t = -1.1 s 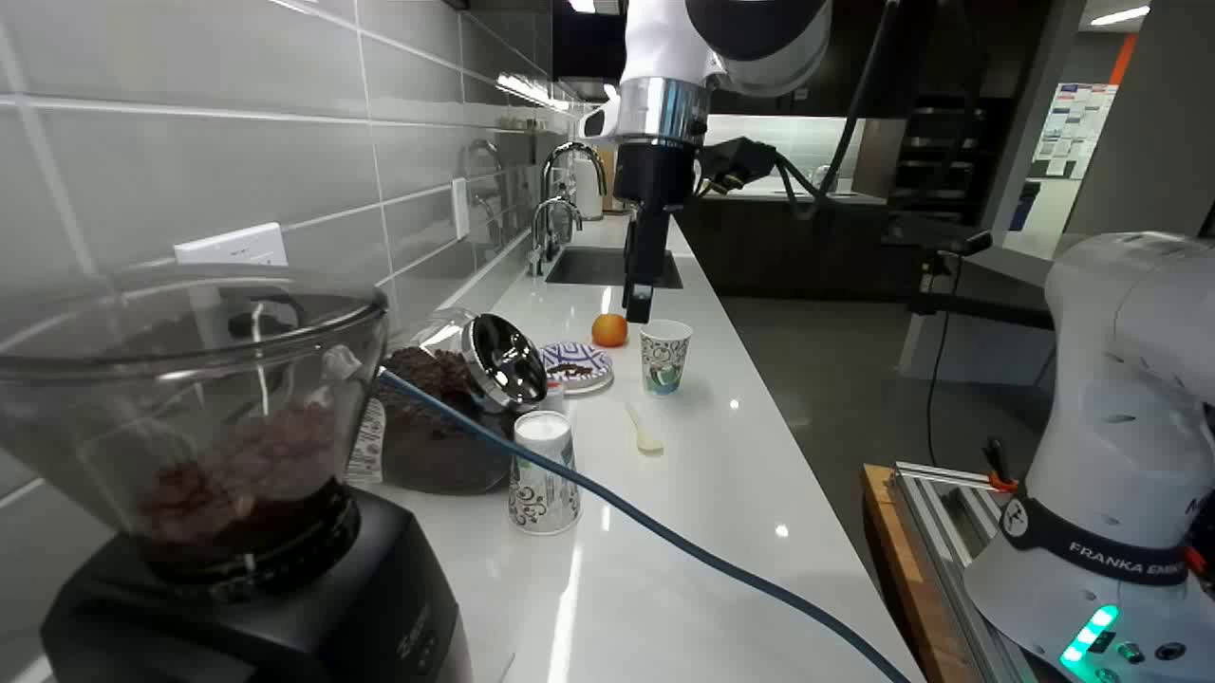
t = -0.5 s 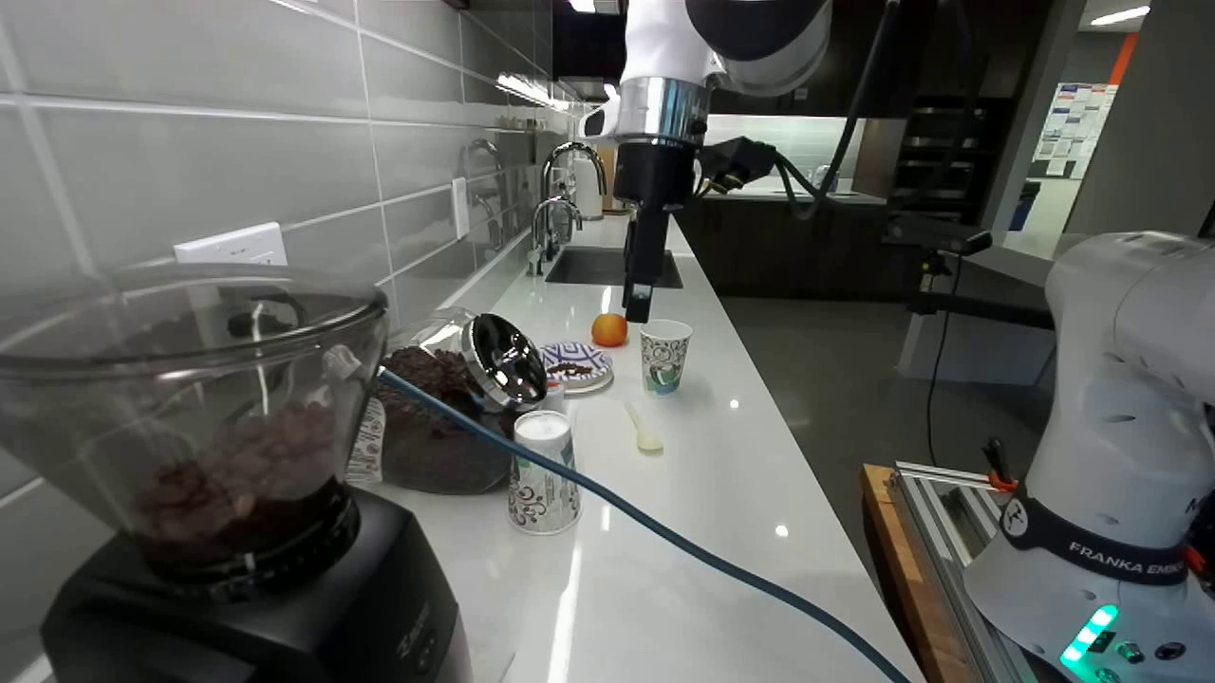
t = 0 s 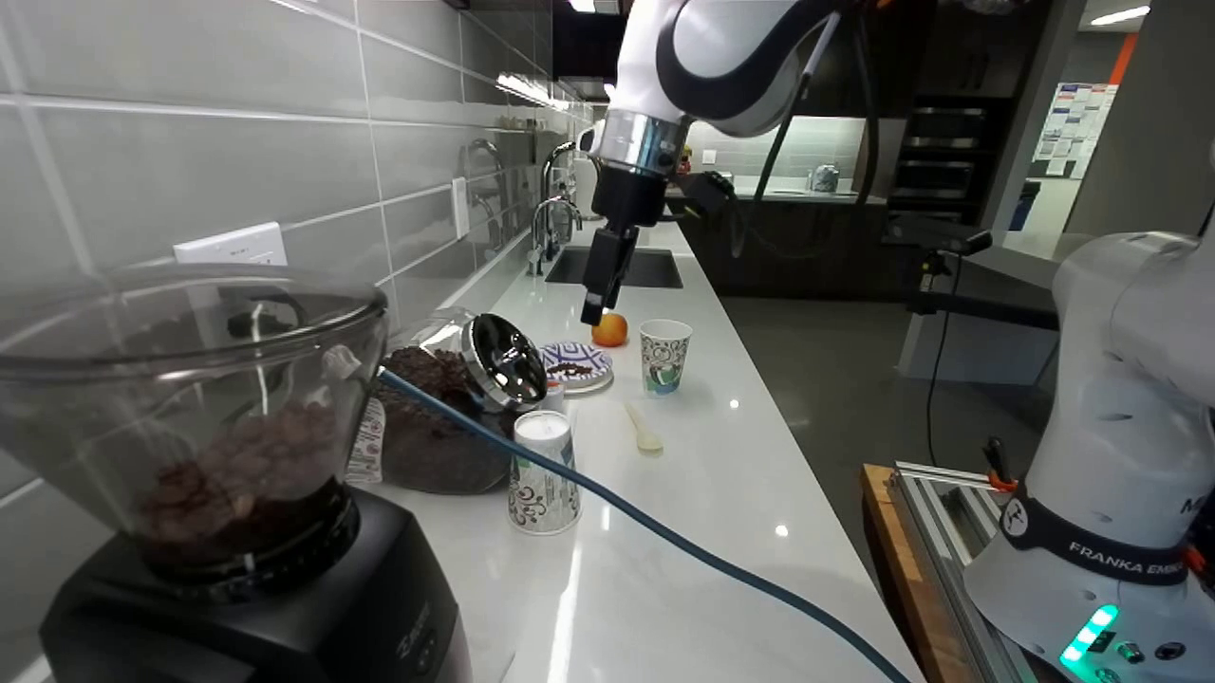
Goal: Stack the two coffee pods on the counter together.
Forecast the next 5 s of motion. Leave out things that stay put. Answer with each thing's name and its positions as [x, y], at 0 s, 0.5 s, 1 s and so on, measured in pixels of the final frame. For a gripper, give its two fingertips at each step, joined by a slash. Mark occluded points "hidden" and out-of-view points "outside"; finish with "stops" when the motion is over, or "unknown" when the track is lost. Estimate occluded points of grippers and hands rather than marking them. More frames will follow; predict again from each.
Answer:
white coffee pod with red lid: [552, 397] [552, 397] [552, 397] [552, 397] [552, 397] [552, 397] [552, 397] [552, 397] [552, 397] [548, 383] [539, 363]
gripper: [606, 306]/[591, 322] [595, 332]/[573, 355] [594, 331]/[574, 355] [589, 336]/[575, 360] [573, 352]/[559, 374] [568, 357]/[556, 380] [558, 363]/[551, 389] [553, 372]/[549, 396] [550, 387]/[547, 404] [544, 381]/[541, 395] [546, 351]/[539, 362]

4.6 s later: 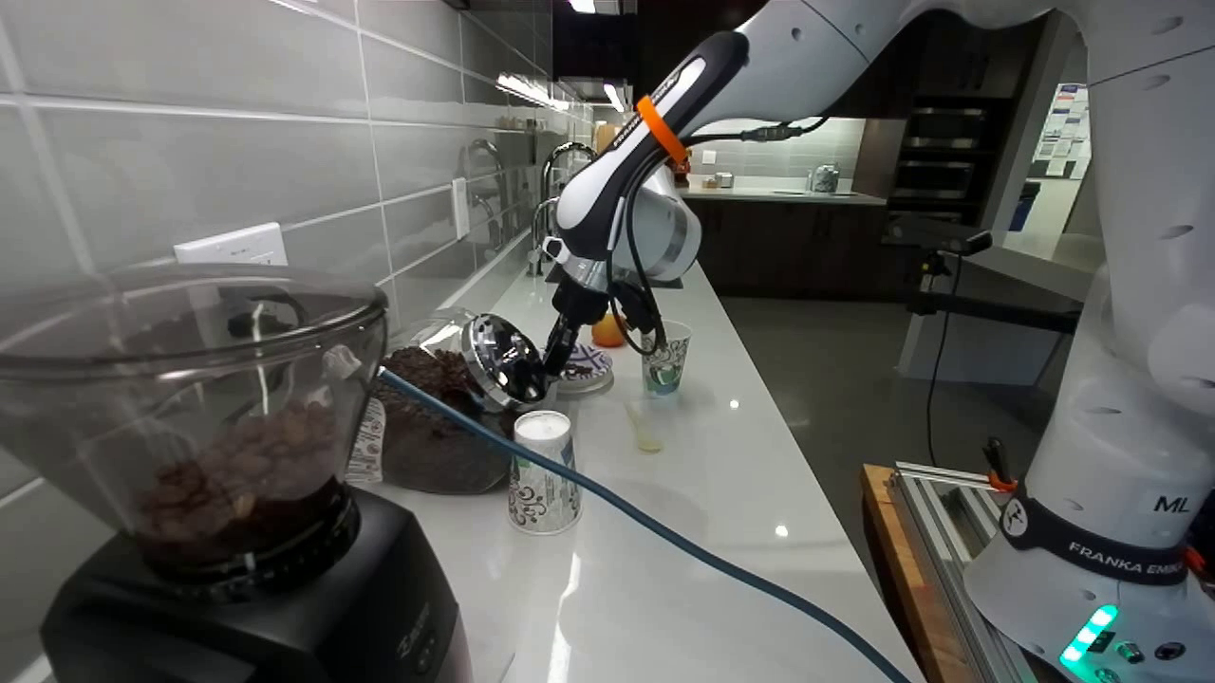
white coffee pod with red lid: [547, 379] [537, 359] [526, 344] [518, 340] hidden hidden hidden hidden hidden hidden hidden
gripper: [543, 375]/[540, 389] [548, 346]/[540, 356] [542, 335]/[529, 344] [532, 343]/[517, 351] [526, 344]/[512, 352] [525, 346]/[510, 355] [523, 347]/[508, 357] [527, 343]/[505, 355] [543, 321]/[516, 335] [584, 300]/[567, 316] [679, 253]/[677, 267]

